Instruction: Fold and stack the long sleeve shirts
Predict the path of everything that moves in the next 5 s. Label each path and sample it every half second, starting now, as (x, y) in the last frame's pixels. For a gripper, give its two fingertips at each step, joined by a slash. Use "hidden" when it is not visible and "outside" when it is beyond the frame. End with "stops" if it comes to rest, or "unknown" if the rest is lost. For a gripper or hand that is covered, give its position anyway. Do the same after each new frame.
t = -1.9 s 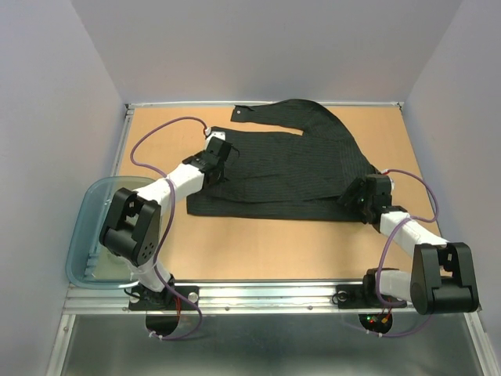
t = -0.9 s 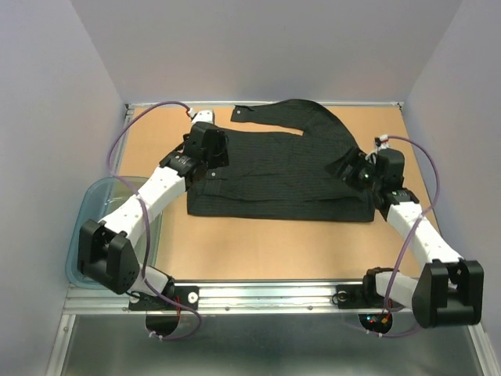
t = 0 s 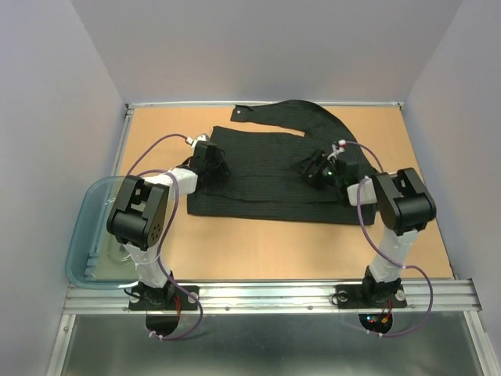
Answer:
dark pinstriped long sleeve shirt: (286, 168) (286, 173) (286, 177) (286, 178) (286, 181) (286, 185) stops
robot's left gripper: (217, 179)/(230, 173) (215, 185)/(227, 179) (210, 184)/(230, 176) (209, 204)/(229, 196) (206, 221)/(226, 211) (198, 158)/(221, 153) (196, 144)/(216, 147) (206, 150)/(222, 154) (203, 149)/(220, 154) (201, 148)/(217, 152) (208, 148)/(212, 149)
robot's right gripper: (293, 166)/(302, 175) (332, 185)/(342, 196) (334, 169)/(351, 178) (323, 207)/(339, 212) (331, 216)/(349, 223) (355, 152)/(372, 161) (349, 146)/(364, 151) (345, 151)/(359, 154) (339, 149)/(351, 151) (339, 149)/(347, 150) (339, 148)/(343, 149)

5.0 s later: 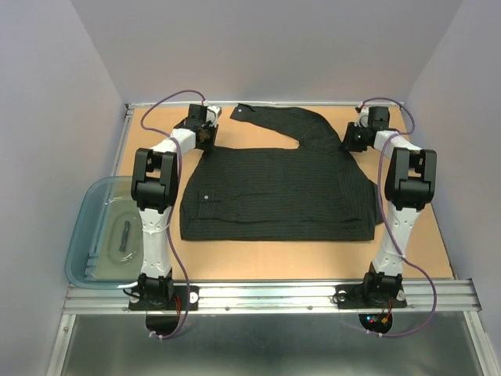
robot's left gripper: (208, 148)/(212, 149) (208, 148)/(208, 148) (204, 149)/(204, 149) (198, 149)/(207, 151) (195, 150)/(209, 153) (197, 150)/(206, 152) (199, 151)/(201, 152) (198, 150)/(200, 150) (199, 152)/(200, 152) (201, 154)/(203, 154) (194, 156)/(209, 158)
robot's right gripper: (339, 148)/(343, 149) (343, 145)/(343, 145) (347, 135)/(347, 135) (339, 139)/(353, 141) (330, 136)/(342, 139) (333, 135)/(335, 135) (339, 121)/(339, 121) (335, 117)/(341, 118) (333, 164)/(340, 167) (342, 182)/(349, 188) (345, 168)/(362, 177)

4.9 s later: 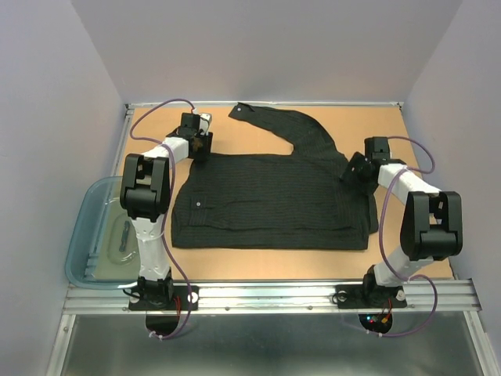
robot's left gripper: (197, 156)/(208, 158) (187, 154)/(204, 156) (188, 155)/(202, 157) (191, 155)/(200, 156) (193, 154)/(200, 155) (193, 154)/(200, 155) (197, 155)/(197, 155) (196, 158)/(196, 158) (190, 159)/(190, 159) (193, 163)/(193, 163) (190, 178)/(195, 177)
robot's right gripper: (343, 180)/(359, 190) (343, 144)/(360, 150) (333, 147)/(346, 149) (332, 151)/(346, 152) (327, 153)/(341, 151) (324, 149)/(333, 147) (328, 148)/(328, 148) (335, 141)/(335, 141) (338, 153)/(338, 153) (343, 165)/(343, 165) (345, 187)/(345, 187)

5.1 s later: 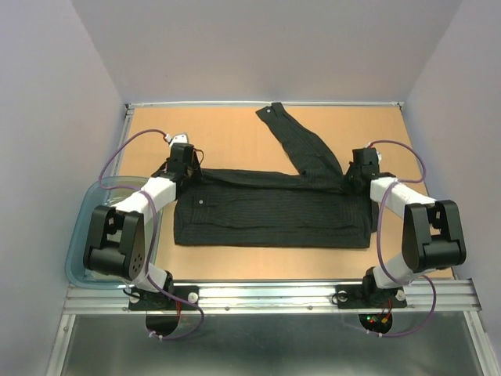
robot's left gripper: (186, 179)/(198, 176) (186, 179)/(204, 167) (195, 183)/(209, 170) (197, 181)/(206, 173) (198, 181)/(203, 176) (196, 188)/(198, 186) (191, 200)/(201, 191) (197, 171)/(216, 161) (207, 190)/(224, 182) (195, 195)/(213, 185) (188, 198)/(205, 186)
robot's right gripper: (345, 188)/(345, 188) (339, 173)/(358, 182) (335, 178)/(354, 187) (334, 181)/(348, 190) (341, 179)/(349, 185) (348, 188)/(348, 188) (352, 193)/(355, 195) (341, 172)/(354, 178) (339, 191)/(348, 197) (349, 185)/(360, 192) (352, 184)/(363, 195)

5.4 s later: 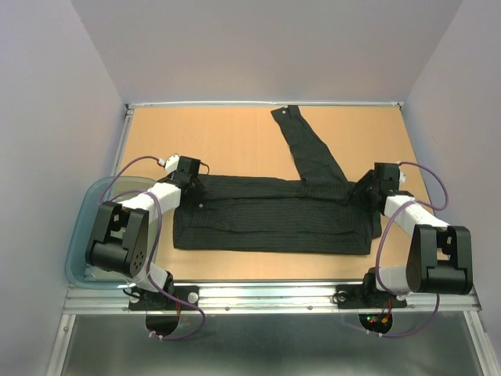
robot's left gripper: (192, 199)/(201, 193) (191, 192)/(192, 191) (188, 192)/(191, 191) (189, 180)/(209, 171) (212, 180)/(228, 172) (205, 183)/(220, 173) (219, 171)/(235, 162) (210, 179)/(222, 170) (209, 181)/(222, 170) (200, 166)/(220, 156) (191, 170)/(214, 163)
robot's right gripper: (351, 192)/(362, 203) (357, 197)/(365, 205) (360, 195)/(367, 203) (355, 176)/(363, 184) (345, 178)/(346, 180) (364, 176)/(366, 180) (276, 156)/(281, 160) (253, 173)/(258, 176) (277, 167)/(282, 171) (303, 121)/(320, 122) (313, 140)/(328, 138)

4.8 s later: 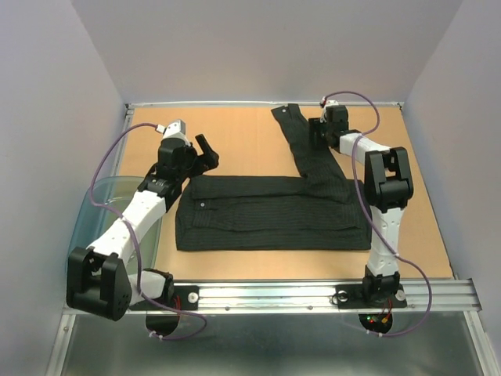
dark pinstriped long sleeve shirt: (281, 204) (281, 204) (281, 207) (277, 213) stops
robot's left gripper: (194, 164)/(216, 156) (191, 179)/(213, 173) (194, 180)/(216, 174) (206, 184)/(228, 179) (220, 191)/(242, 189) (272, 182)/(292, 192) (255, 195)/(276, 204) (253, 195)/(273, 204) (279, 194)/(293, 213) (292, 205)/(295, 223) (300, 220)/(301, 225)
robot's right gripper: (311, 140)/(327, 139) (317, 139)/(319, 139) (319, 134)/(319, 134) (293, 224)/(302, 221) (327, 192)/(342, 197) (337, 185)/(349, 191) (316, 194)/(331, 198) (313, 193)/(313, 193) (305, 204)/(305, 204) (301, 217)/(301, 217) (300, 220)/(300, 220)

